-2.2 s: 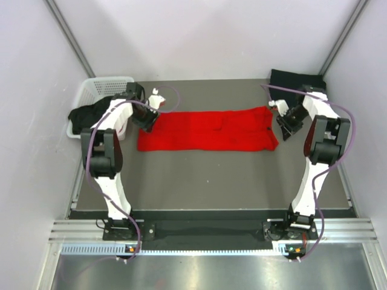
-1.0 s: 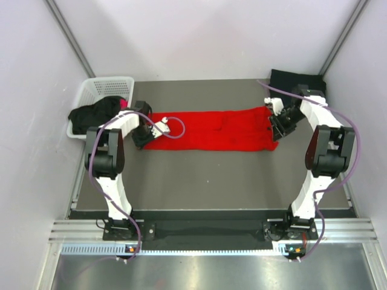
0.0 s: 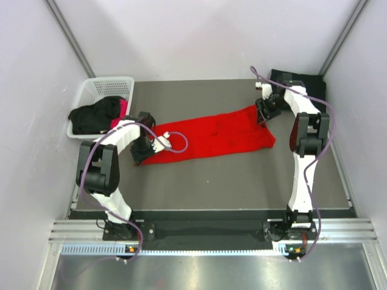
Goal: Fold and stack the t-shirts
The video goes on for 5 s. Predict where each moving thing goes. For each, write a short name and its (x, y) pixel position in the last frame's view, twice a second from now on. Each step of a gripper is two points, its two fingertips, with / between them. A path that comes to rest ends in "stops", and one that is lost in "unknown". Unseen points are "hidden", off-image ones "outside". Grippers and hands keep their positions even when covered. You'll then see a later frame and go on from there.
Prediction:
red t-shirt: (209, 137) (207, 138) (206, 139) (202, 137) (194, 137) (193, 142) (193, 146) stops
robot's left gripper: (138, 165)/(138, 165) (139, 166)/(139, 166) (137, 170)/(137, 170) (134, 173)/(134, 173) (143, 180)/(143, 180) (174, 197)/(174, 197) (198, 179)/(198, 185) (188, 175)/(189, 179) (190, 178)/(191, 181) (193, 184)/(194, 186) (205, 183)/(206, 185)
robot's right gripper: (257, 124)/(264, 121) (251, 123)/(257, 120) (256, 121)/(257, 120) (251, 114)/(251, 114) (233, 99)/(233, 99) (218, 90)/(218, 90) (212, 82)/(224, 73) (240, 59)/(252, 54) (225, 102)/(232, 101) (226, 103)/(236, 103) (229, 98)/(239, 98)

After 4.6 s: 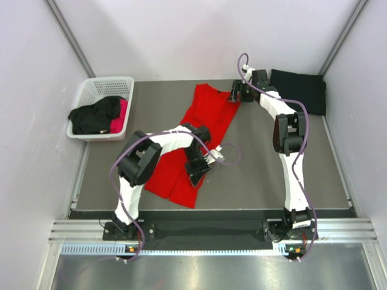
red t-shirt: (193, 146) (195, 146) (195, 146) (195, 146) (195, 146) (195, 146) (195, 146) (195, 145) (199, 137) (203, 128) (204, 125)
robot's left gripper: (195, 185)/(196, 187) (212, 174)/(213, 177) (175, 131)/(182, 135) (149, 154)/(155, 154) (148, 177)/(153, 177) (146, 181)/(151, 181) (148, 185)/(152, 185) (150, 187)/(150, 187) (151, 159)/(151, 159) (171, 137)/(171, 137) (176, 128)/(176, 128)
robot's right gripper: (228, 100)/(238, 100) (230, 97)/(241, 97) (236, 112)/(247, 115) (209, 161)/(218, 163) (198, 198)/(207, 200) (186, 201)/(195, 202) (191, 204)/(197, 205) (193, 204)/(193, 204) (199, 182)/(199, 182) (209, 163)/(209, 163) (215, 145)/(215, 145)

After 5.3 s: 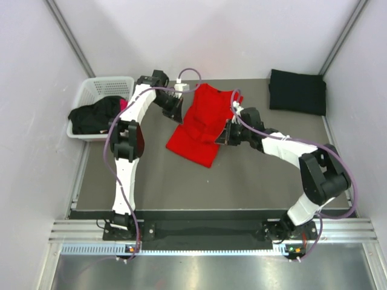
red t-shirt: (204, 125) (205, 124) (205, 122) (206, 122) (206, 122) (206, 122) (206, 122) (207, 122) (211, 125) (212, 128) (210, 123)
robot's left gripper: (183, 124)/(183, 124) (185, 118)/(185, 118) (186, 117)/(186, 117) (174, 123)/(183, 126) (167, 147)/(175, 145) (170, 146)/(176, 144) (170, 146)/(175, 145) (174, 146)/(174, 145) (187, 155)/(187, 155) (196, 160)/(196, 160) (188, 141)/(188, 141)
robot's right gripper: (216, 141)/(216, 141) (218, 135)/(218, 135) (217, 131)/(222, 131) (218, 139)/(226, 139) (208, 168)/(216, 169) (208, 164)/(214, 165) (210, 158)/(215, 160) (211, 160)/(211, 160) (229, 154)/(229, 154) (235, 153)/(235, 153) (233, 135)/(233, 135)

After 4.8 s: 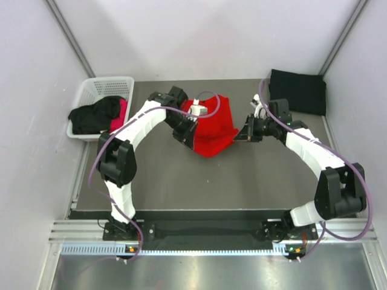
red t-shirt: (210, 124) (209, 121) (207, 117) (206, 114) (206, 113) (206, 113) (206, 113) (206, 113) (206, 113) (214, 111) (236, 98)
robot's left gripper: (193, 150)/(193, 150) (188, 122)/(188, 122) (185, 105)/(185, 105) (183, 89)/(188, 90) (171, 88)/(178, 88) (185, 111)/(188, 109) (190, 114)/(193, 113) (190, 115)/(193, 114) (191, 116)/(194, 115) (186, 111)/(190, 111) (181, 107)/(186, 107)
robot's right gripper: (235, 139)/(235, 139) (230, 121)/(230, 121) (226, 102)/(226, 102) (218, 86)/(224, 87) (231, 87)/(242, 87) (227, 104)/(236, 107) (221, 107)/(230, 110) (218, 108)/(225, 111) (219, 113)/(220, 113) (225, 110)/(225, 110) (248, 87)/(248, 87)

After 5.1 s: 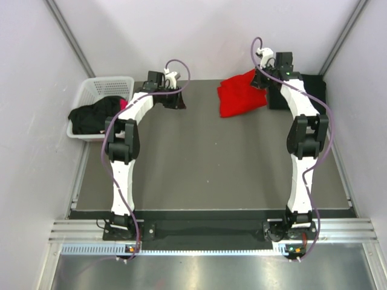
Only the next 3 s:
red t-shirt: (242, 95) (262, 90) (279, 82) (291, 81) (292, 87) stops
robot's left gripper: (181, 107)/(186, 108) (184, 108)/(189, 109) (189, 110)/(193, 111) (191, 109)/(196, 111) (190, 113)/(195, 115) (193, 114)/(199, 117) (166, 82)/(183, 88)
robot's right gripper: (252, 84)/(252, 84) (270, 78)/(270, 78) (284, 72)/(284, 72) (302, 67)/(302, 67) (305, 77)/(305, 77) (306, 74)/(322, 69) (287, 54)/(311, 49)

